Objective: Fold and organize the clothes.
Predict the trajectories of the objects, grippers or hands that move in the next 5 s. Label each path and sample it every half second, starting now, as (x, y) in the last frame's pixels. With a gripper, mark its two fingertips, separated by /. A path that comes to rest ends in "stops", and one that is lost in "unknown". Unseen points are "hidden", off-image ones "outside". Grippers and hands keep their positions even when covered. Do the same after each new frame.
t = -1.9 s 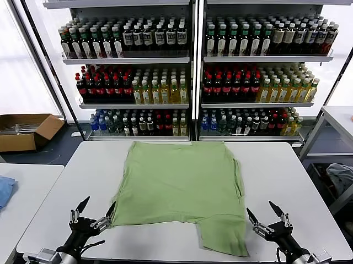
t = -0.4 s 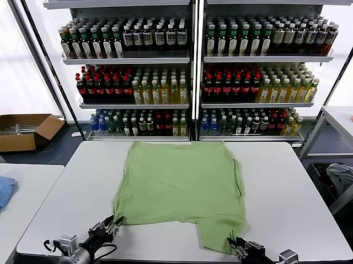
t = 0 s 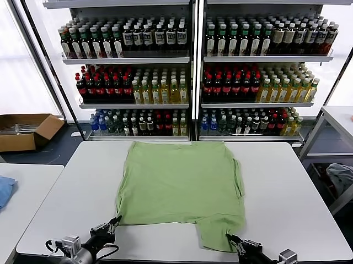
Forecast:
green polo shirt: (184, 189) (181, 190) (179, 198) (179, 190) (179, 182) (179, 177) (179, 177) (179, 177) (179, 178) (179, 186) (178, 195)
robot's left gripper: (121, 215)/(122, 215) (116, 213)/(118, 213) (113, 220)/(114, 220) (112, 206)/(114, 207) (117, 187)/(119, 187) (113, 177)/(119, 178) (104, 184)/(122, 186) (112, 193)/(126, 194) (120, 197)/(122, 197) (118, 203)/(119, 204) (110, 218)/(111, 218)
robot's right gripper: (226, 234)/(225, 235) (228, 239)/(227, 240) (228, 235)/(227, 236) (234, 199)/(233, 200) (228, 174)/(227, 174) (225, 165)/(218, 167) (240, 181)/(223, 187) (234, 198)/(225, 202) (232, 203)/(230, 203) (234, 210)/(233, 210) (236, 222)/(234, 223)

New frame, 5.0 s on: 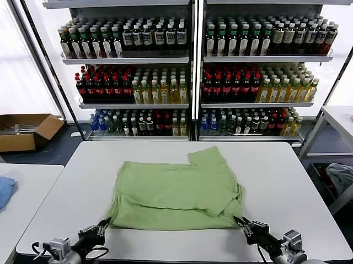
green polo shirt: (178, 195) (176, 202) (176, 202) (176, 202) (176, 202) (176, 202) (176, 202) (176, 202) (174, 199) (172, 200) (174, 212)
robot's left gripper: (110, 218)/(111, 218) (96, 221)/(103, 222) (91, 201)/(110, 205) (102, 175)/(120, 179) (110, 162)/(126, 165) (115, 164)/(131, 166) (120, 168)/(131, 169) (127, 167)/(128, 168) (122, 159)/(123, 159) (115, 166)/(116, 166) (116, 191)/(117, 192)
robot's right gripper: (236, 222)/(234, 223) (245, 211)/(234, 216) (245, 170)/(228, 175) (230, 148)/(214, 152) (224, 151)/(209, 155) (219, 157)/(207, 161) (213, 160)/(209, 161) (210, 157)/(210, 157) (214, 151)/(212, 151) (226, 162)/(225, 162) (230, 194)/(229, 194)

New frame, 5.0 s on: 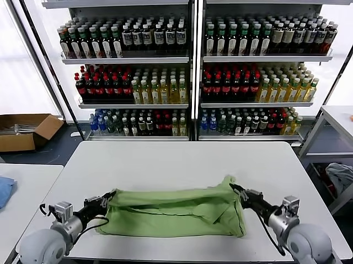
green polo shirt: (174, 212) (176, 213) (176, 214) (171, 214) (161, 214) (151, 213) (132, 211) (114, 208) (126, 210) (138, 211) (138, 212)
robot's left gripper: (116, 191)/(117, 192) (105, 200)/(113, 202) (92, 200)/(114, 202) (100, 212)/(122, 212) (112, 215)/(120, 215) (101, 211)/(102, 211) (51, 191)/(52, 191) (66, 175)/(67, 175) (112, 181)/(114, 182) (146, 197)/(148, 198) (155, 204)/(168, 206)
robot's right gripper: (230, 194)/(229, 194) (248, 190)/(240, 192) (285, 178)/(265, 181) (300, 174)/(279, 175) (304, 169)/(283, 170) (308, 167)/(287, 168) (308, 166)/(287, 167) (302, 167)/(281, 168) (299, 169)/(278, 170) stops

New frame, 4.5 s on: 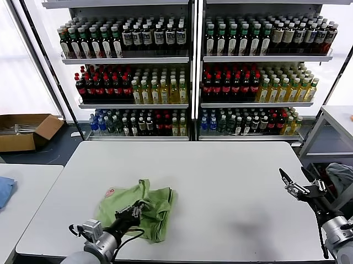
green polo shirt: (138, 211) (138, 212) (138, 213) (138, 213) (140, 213) (141, 213) (138, 212) (98, 204) (58, 189) (63, 193) (101, 202)
robot's left gripper: (146, 197)/(148, 198) (155, 204)/(168, 206) (115, 189)/(136, 191) (93, 195)/(115, 193) (101, 203)/(122, 201) (110, 206)/(124, 204) (112, 204)/(115, 204) (71, 186)/(73, 186) (22, 164)/(25, 163) (58, 176)/(60, 176) (122, 188)/(124, 187)

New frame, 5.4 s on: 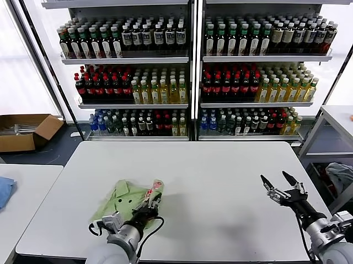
green polo shirt: (129, 206) (140, 210) (140, 210) (140, 210) (146, 209) (170, 206) (194, 203) (199, 202) stops
robot's left gripper: (157, 195)/(161, 194) (163, 185)/(177, 180) (133, 176)/(151, 168) (121, 174)/(138, 165) (114, 175)/(132, 166) (117, 175)/(134, 165) (116, 177)/(132, 167) (115, 177)/(132, 167) (115, 180)/(132, 170) (117, 182)/(133, 172) (107, 180)/(126, 173)
robot's right gripper: (277, 175)/(256, 178) (237, 186)/(219, 191) (186, 209)/(168, 217) (166, 215)/(155, 218) (170, 214)/(168, 214) (205, 210)/(203, 211) (233, 201)/(225, 205) (243, 179)/(224, 186) (224, 182)/(205, 189) (226, 192)/(207, 197) (244, 175)/(224, 179)

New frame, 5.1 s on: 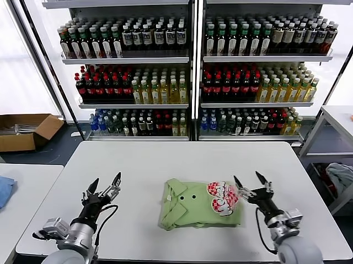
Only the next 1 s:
robot's left gripper: (102, 179)/(122, 172) (93, 174)/(118, 174) (93, 173)/(119, 176)
robot's right gripper: (253, 173)/(232, 177) (284, 184)/(262, 186) (282, 187)/(261, 190)

